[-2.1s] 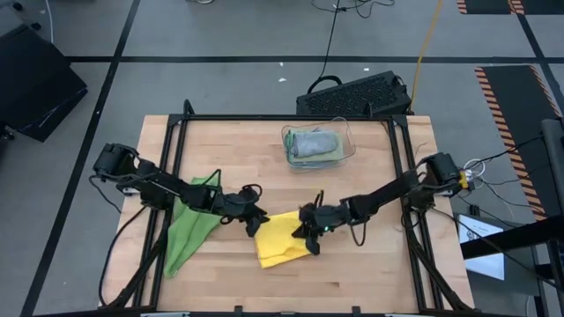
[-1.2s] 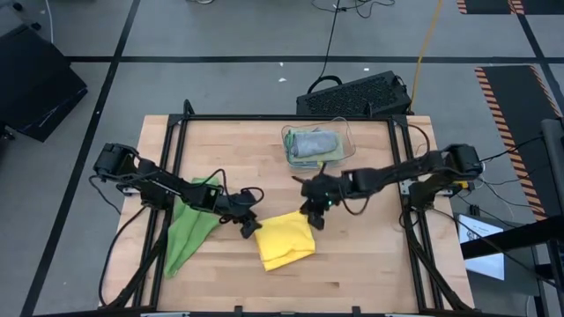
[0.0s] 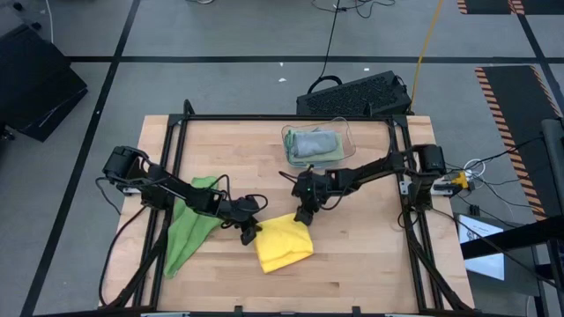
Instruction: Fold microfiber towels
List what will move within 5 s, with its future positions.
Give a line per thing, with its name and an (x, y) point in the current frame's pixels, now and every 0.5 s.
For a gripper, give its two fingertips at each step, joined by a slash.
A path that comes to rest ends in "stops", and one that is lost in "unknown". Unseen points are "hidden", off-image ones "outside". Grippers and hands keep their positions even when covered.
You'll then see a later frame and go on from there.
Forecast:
yellow microfiber towel: (283, 242) (285, 240) (282, 221) (281, 214) (287, 212) (293, 214) (297, 216) (299, 218) (299, 218) (299, 218) (298, 227)
robot's left gripper: (259, 227)/(260, 231) (261, 233)/(261, 233) (261, 215)/(262, 215) (261, 207)/(261, 207) (266, 202)/(267, 202) (280, 216)/(280, 217) (273, 210)/(273, 210) (279, 222)/(278, 223) (271, 201)/(271, 201) (278, 208)/(278, 208) (279, 226)/(279, 226)
robot's right gripper: (294, 220)/(296, 216) (292, 214)/(292, 213) (292, 197)/(292, 197) (295, 193)/(295, 193) (300, 186)/(300, 186) (303, 188)/(303, 188) (306, 192)/(306, 192) (307, 197)/(307, 197) (309, 188)/(309, 188) (312, 193)/(312, 193) (314, 206)/(314, 206)

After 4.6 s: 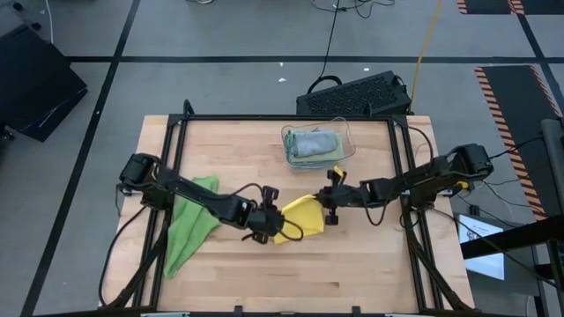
yellow microfiber towel: (299, 218) (298, 229) (296, 239) (296, 240) (297, 237) (299, 234) (292, 230) (295, 230) (303, 228) (309, 226) (307, 224)
robot's left gripper: (279, 212)/(279, 212) (279, 231)/(279, 231) (278, 243)/(277, 243) (277, 243)/(277, 243) (279, 237)/(279, 237) (279, 228)/(279, 229) (272, 234)/(272, 235) (280, 245)/(280, 246) (291, 245)/(291, 247) (298, 237)/(298, 238) (301, 236)/(301, 237)
robot's right gripper: (313, 196)/(313, 196) (314, 212)/(314, 211) (313, 227)/(313, 226) (317, 238)/(318, 232) (309, 256)/(309, 255) (307, 244)/(307, 244) (310, 224)/(310, 224) (315, 217)/(315, 217) (331, 212)/(331, 212) (314, 231)/(314, 231) (303, 232)/(303, 232)

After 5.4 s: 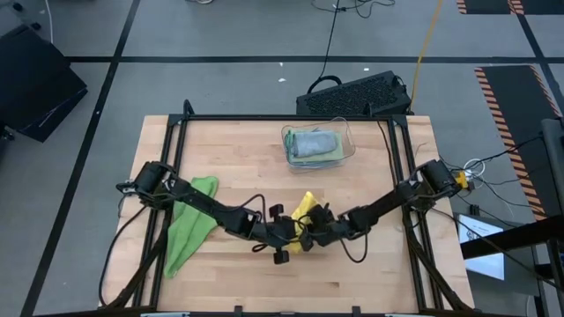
yellow microfiber towel: (306, 221) (307, 216) (307, 216) (307, 218) (306, 218) (299, 222) (296, 224) (296, 224) (296, 225) (296, 227) (302, 224)
robot's left gripper: (297, 235)/(297, 236) (300, 228)/(301, 232) (306, 228)/(307, 231) (306, 234)/(306, 238) (304, 239)/(305, 250) (296, 212)/(298, 223) (306, 195)/(307, 201) (308, 207)/(308, 213) (303, 199)/(308, 208) (310, 215)/(311, 218) (310, 216)/(311, 219)
robot's right gripper: (301, 227)/(301, 227) (304, 220)/(306, 218) (316, 213)/(319, 210) (314, 213)/(314, 213) (315, 220)/(315, 220) stops

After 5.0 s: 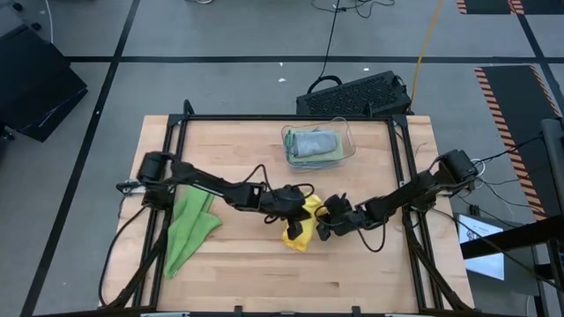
yellow microfiber towel: (302, 224) (305, 222) (305, 222) (305, 225) (306, 228) (306, 232) (306, 232) (307, 232) (305, 235) stops
robot's left gripper: (310, 216)/(311, 219) (287, 226)/(289, 228) (289, 221)/(291, 223) (296, 213)/(297, 214) (302, 223)/(303, 225) (312, 206)/(317, 220) (316, 211)/(320, 222) (319, 216)/(319, 217) (319, 218)/(319, 219) (317, 234)/(317, 235) (318, 237)/(318, 239)
robot's right gripper: (316, 219)/(317, 218) (322, 209)/(330, 207) (316, 202)/(324, 201) (316, 204)/(316, 204) (321, 214)/(321, 214) (319, 217)/(320, 217) (317, 215)/(317, 215) (325, 215)/(329, 214) (327, 228)/(329, 227) (324, 232)/(325, 232) (323, 229)/(324, 229)

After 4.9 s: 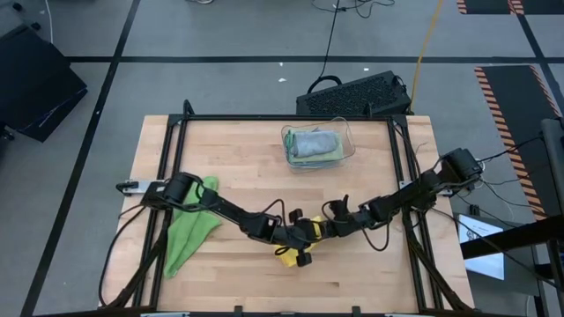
robot's left gripper: (319, 239)/(319, 240) (317, 229)/(320, 239) (304, 229)/(306, 234) (290, 238)/(290, 239) (293, 232)/(293, 232) (293, 241)/(293, 243) (288, 241)/(288, 243) (268, 228)/(278, 235) (274, 244)/(281, 249) (280, 238)/(281, 238) (275, 236)/(275, 236)
robot's right gripper: (323, 230)/(323, 230) (331, 223)/(334, 222) (324, 219)/(325, 219) (331, 223)/(331, 223) (327, 221)/(327, 221) (323, 237)/(323, 237) (326, 236)/(326, 236) (340, 227)/(341, 226) (338, 221)/(339, 220) (316, 207)/(318, 204) (297, 208)/(297, 198)

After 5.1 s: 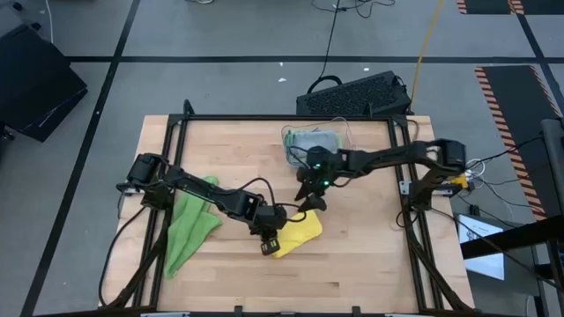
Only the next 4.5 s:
yellow microfiber towel: (294, 233) (293, 233) (292, 230) (292, 228) (292, 228) (298, 217) (306, 177) (312, 144) (312, 141) (313, 139)
robot's left gripper: (275, 236)/(275, 236) (274, 232)/(274, 232) (273, 232)/(273, 232) (273, 232)/(273, 232) (273, 231)/(273, 231) (279, 215)/(279, 216) (296, 170)/(296, 171) (296, 137)/(296, 138) (292, 132)/(293, 135) (288, 116)/(291, 124)
robot's right gripper: (297, 211)/(295, 201) (298, 224)/(294, 216) (297, 213)/(295, 210) (295, 217)/(289, 206) (298, 220)/(294, 214) (311, 210)/(311, 210) (318, 172)/(318, 172) (322, 138)/(322, 138) (322, 138)/(322, 138) (323, 135)/(324, 130)

